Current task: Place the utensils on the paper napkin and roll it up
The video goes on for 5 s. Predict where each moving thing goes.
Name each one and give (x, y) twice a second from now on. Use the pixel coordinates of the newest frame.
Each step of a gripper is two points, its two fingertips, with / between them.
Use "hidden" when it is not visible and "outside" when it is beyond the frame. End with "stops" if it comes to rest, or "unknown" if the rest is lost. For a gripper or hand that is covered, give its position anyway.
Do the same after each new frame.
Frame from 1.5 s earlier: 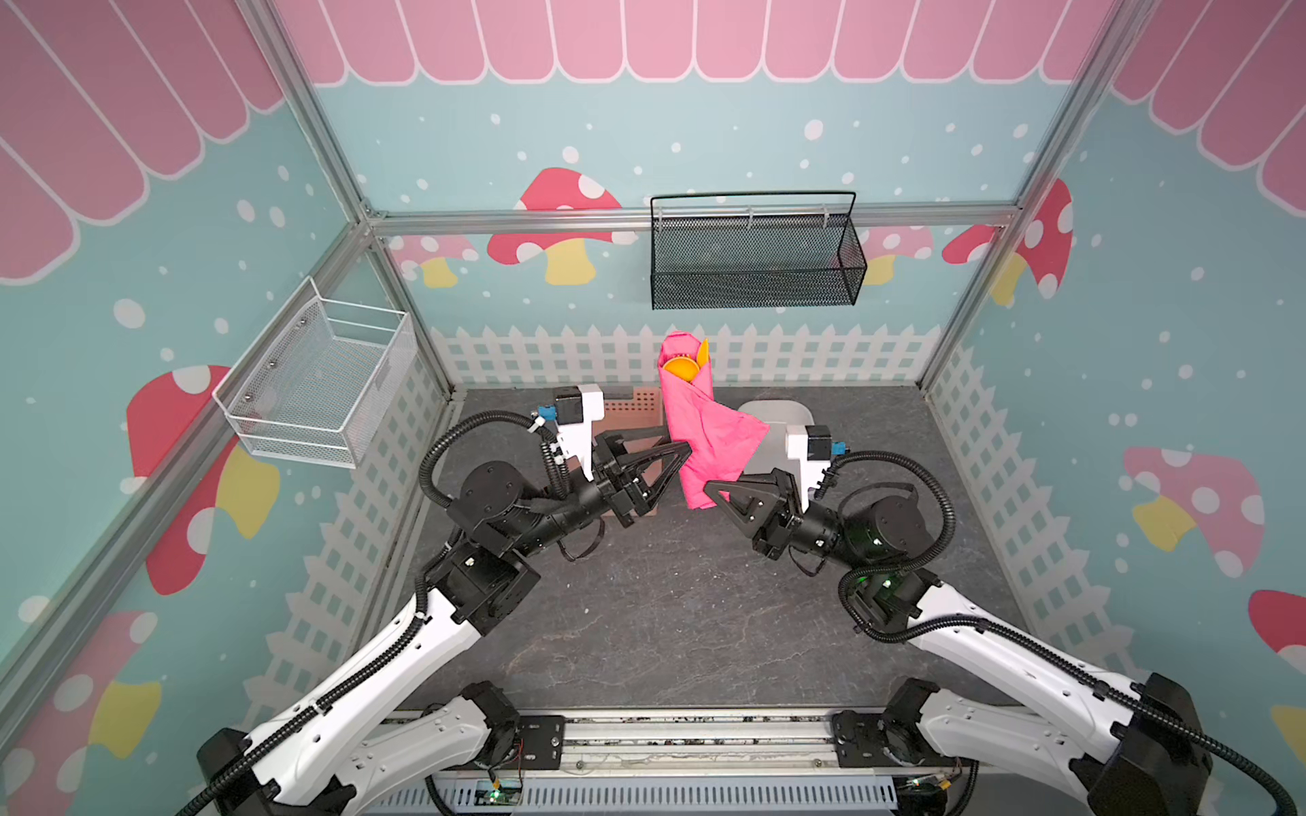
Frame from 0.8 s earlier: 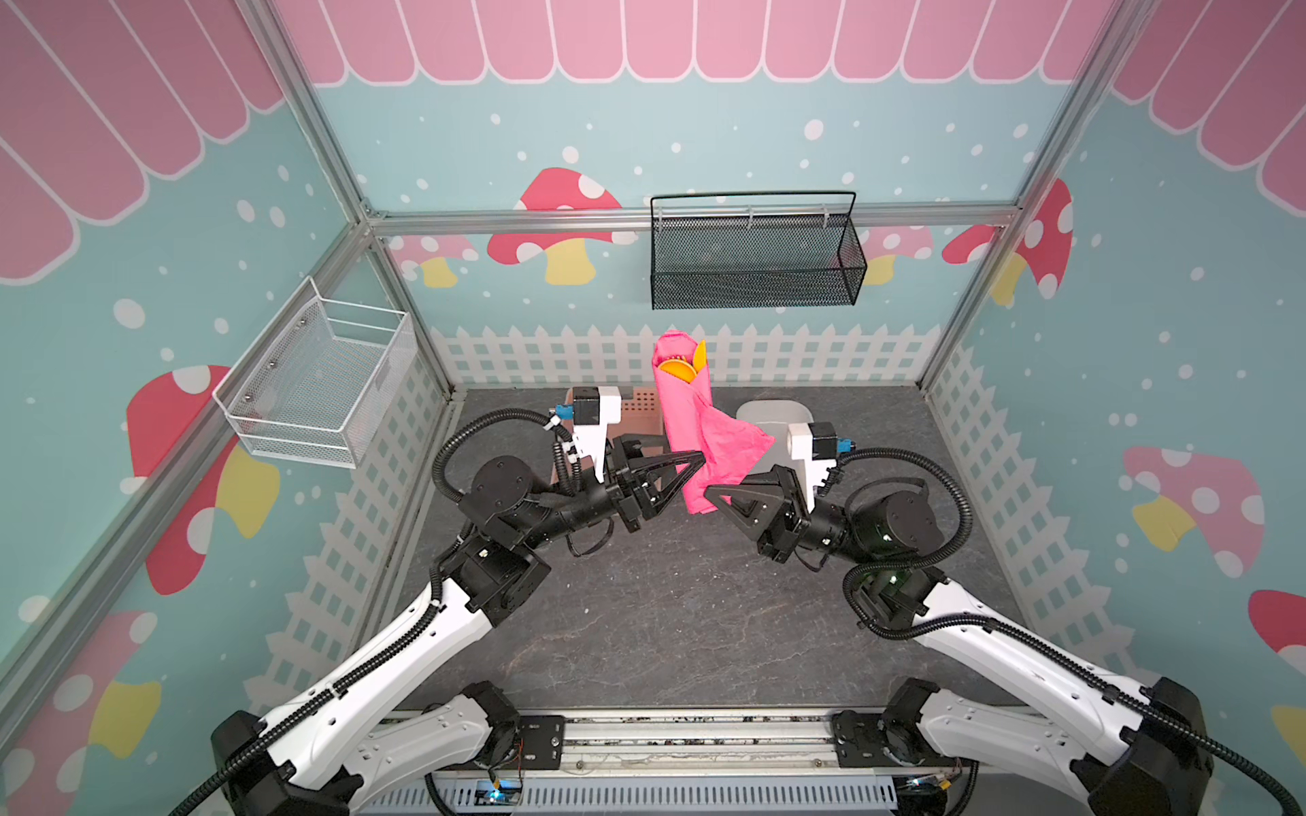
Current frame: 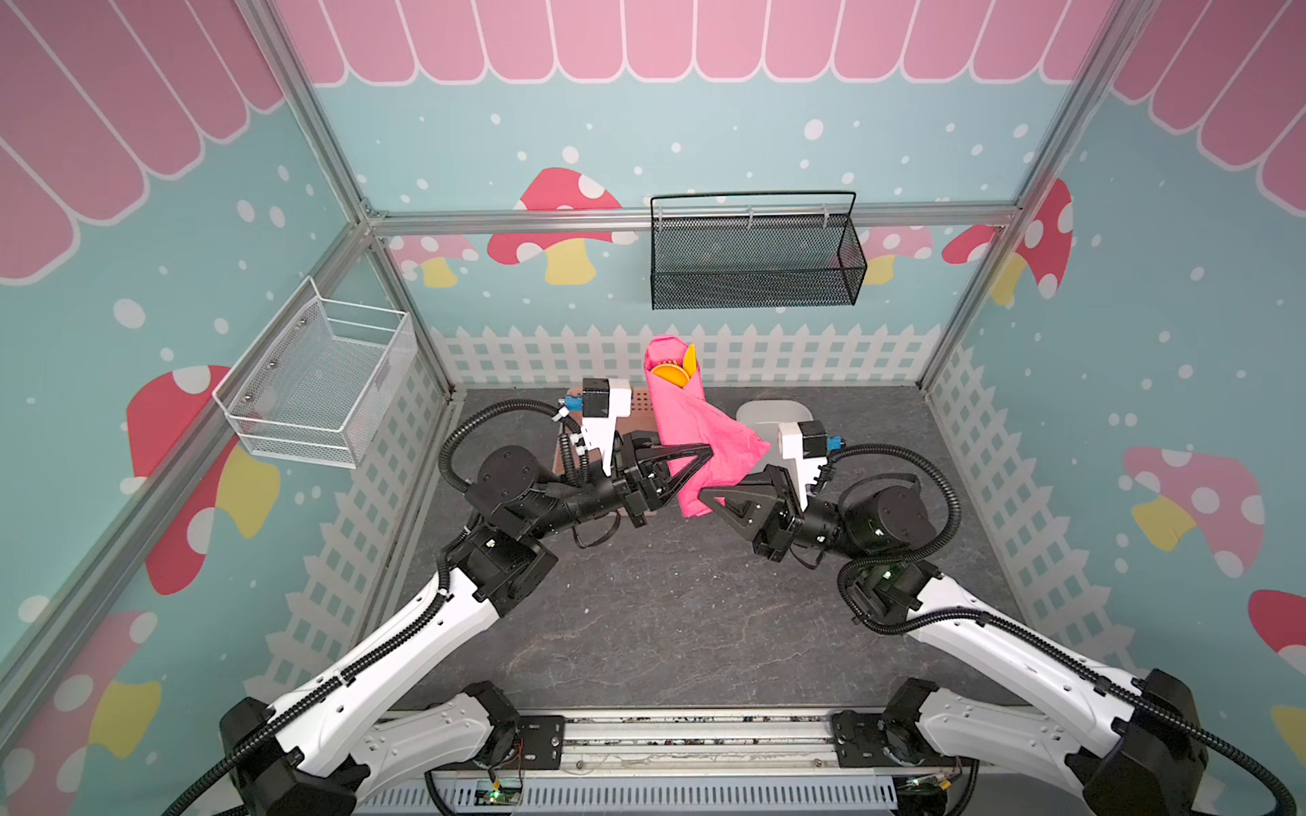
robot's right gripper: (701, 491)/(700, 487) (712, 493)/(712, 474) (740, 444)/(744, 431) (746, 436)/(747, 435) (725, 426)/(726, 425) (746, 435)/(755, 425) (725, 467)/(733, 453) (715, 472)/(723, 458) (710, 475)/(717, 460) stops

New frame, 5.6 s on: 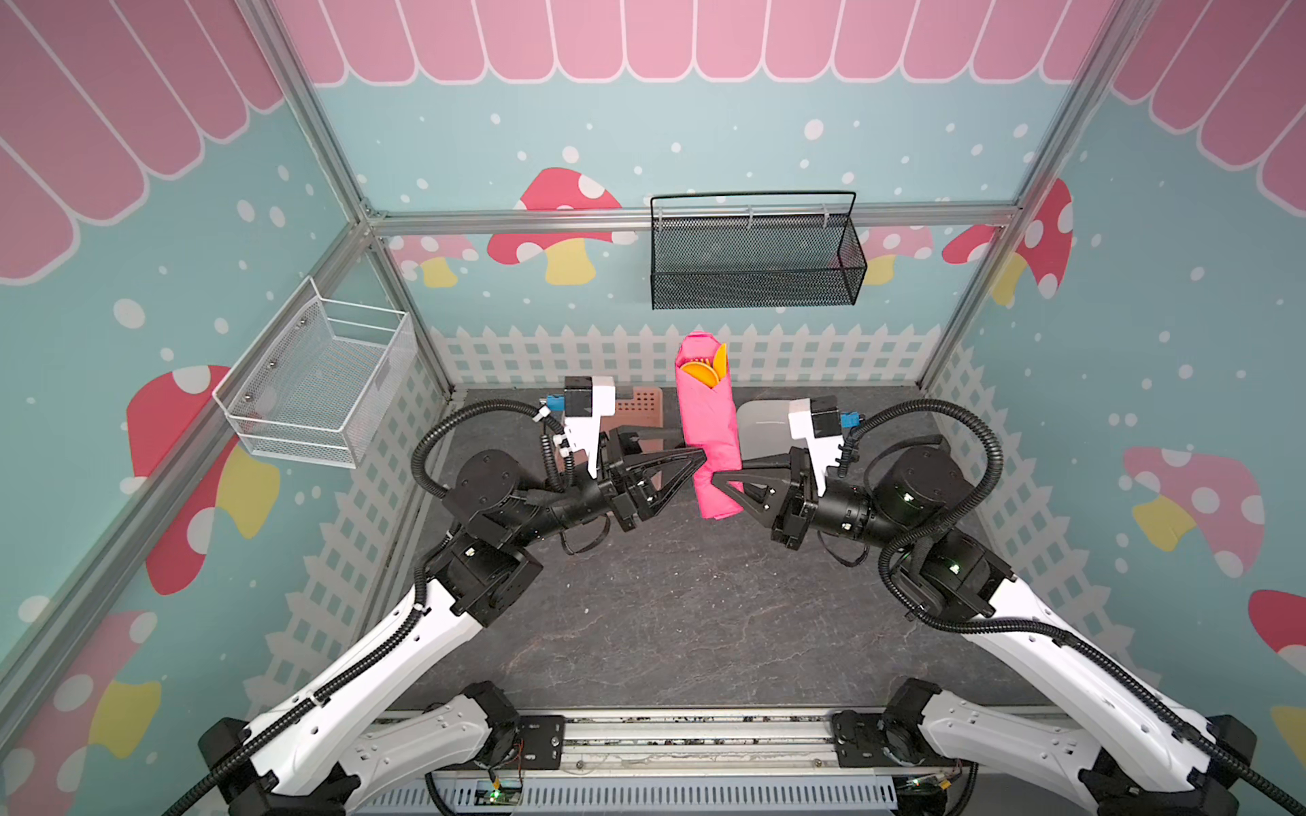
pink napkin roll with utensils: (710, 424) (709, 433) (708, 440) (708, 443) (710, 444) (713, 446) (718, 449) (720, 451) stops
robot's left gripper: (696, 435)/(704, 454) (712, 439)/(726, 483) (751, 459)/(748, 503) (750, 464)/(742, 497) (745, 464)/(740, 491) (739, 464)/(735, 489) (735, 468)/(733, 486) (733, 472)/(733, 480) (738, 479)/(738, 486) (739, 476)/(739, 488) (731, 480)/(733, 498)
robot's right gripper: (714, 474)/(715, 469) (720, 486)/(720, 480) (714, 495)/(714, 489) (713, 497)/(713, 491) (715, 496)/(714, 490) (723, 495)/(722, 489) stops

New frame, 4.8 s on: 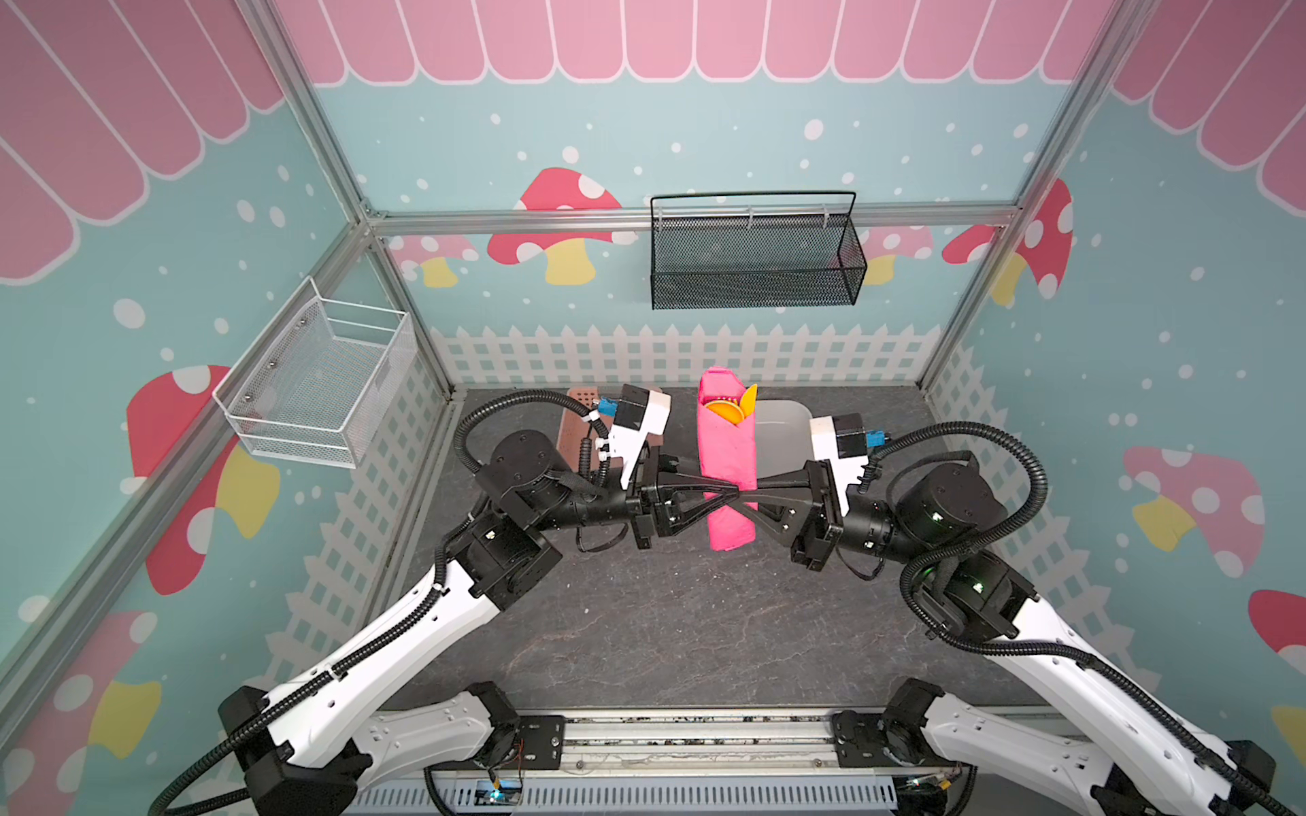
pink napkin roll with utensils: (727, 459) (724, 461) (722, 461) (722, 461) (721, 461) (708, 457) (664, 447) (618, 437) (621, 422) (628, 431) (632, 444)
robot's left gripper: (736, 477)/(738, 493) (726, 485)/(729, 501) (721, 488)/(723, 500) (721, 488)/(722, 496) (720, 490)/(721, 493) (706, 486)/(707, 488) (656, 467)/(657, 469) (614, 452)/(617, 452) (616, 429)/(618, 429) (624, 439)/(626, 438) (628, 449)/(630, 448)
robot's right gripper: (729, 493)/(730, 488) (728, 494)/(729, 489) (726, 495)/(726, 489) (725, 495)/(726, 489) (725, 495)/(726, 488) (739, 490)/(747, 467) (754, 475)/(773, 460) (746, 501)/(767, 488) (736, 514)/(757, 501) stops

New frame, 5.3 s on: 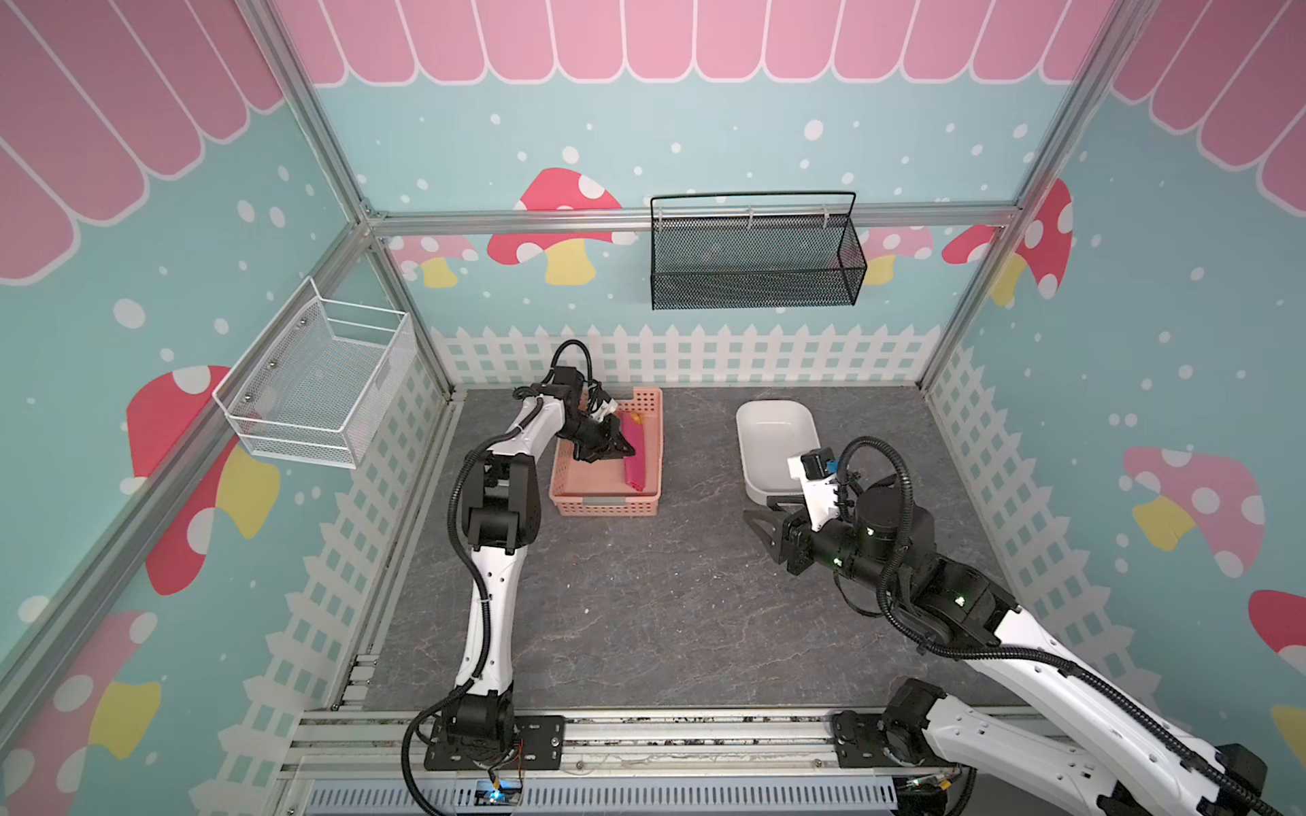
robot's left gripper: (630, 453)/(632, 452) (633, 458)/(635, 457) (632, 459)/(633, 458) (625, 460)/(631, 458) (623, 460)/(635, 458) (612, 457)/(626, 456) (616, 456)/(627, 456) (611, 454)/(631, 456) (597, 419)/(628, 422) (556, 441)/(605, 444) (508, 503)/(561, 497)
robot's right gripper: (745, 513)/(766, 501) (746, 513)/(767, 501) (747, 516)/(768, 503) (747, 516)/(768, 503) (749, 516)/(770, 503) (749, 515)/(770, 503) (750, 511)/(771, 499) (749, 511)/(770, 499) (753, 503)/(788, 489) (796, 470)/(850, 465) (822, 482)/(877, 479)

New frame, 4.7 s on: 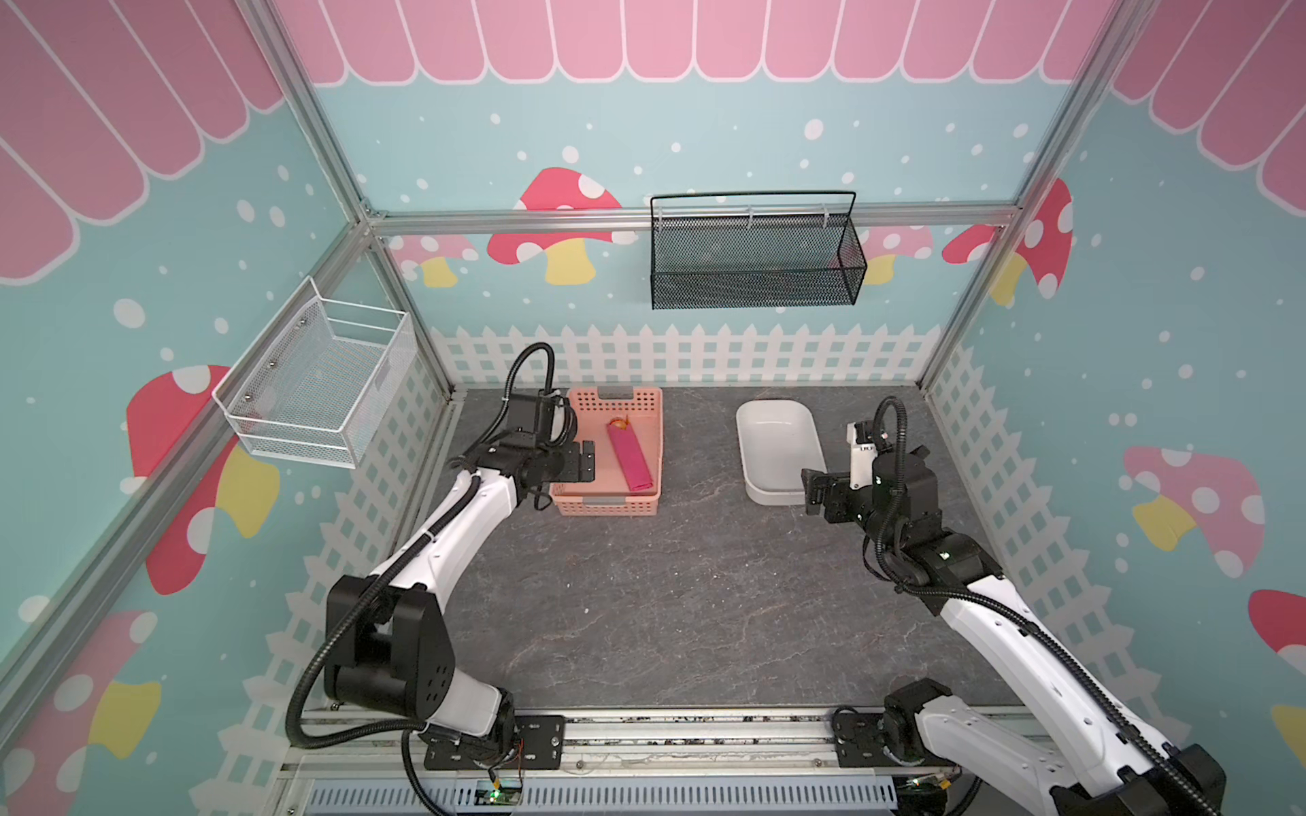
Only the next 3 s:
robot's left gripper: (540, 458)/(591, 459) (491, 513)/(546, 503) (495, 506)/(547, 499) (495, 491)/(544, 484) stops
robot's right gripper: (805, 472)/(860, 468) (836, 496)/(891, 496) (849, 506)/(903, 509) (852, 498)/(905, 501) (850, 492)/(903, 494) (849, 492)/(902, 493) (841, 492)/(893, 489)

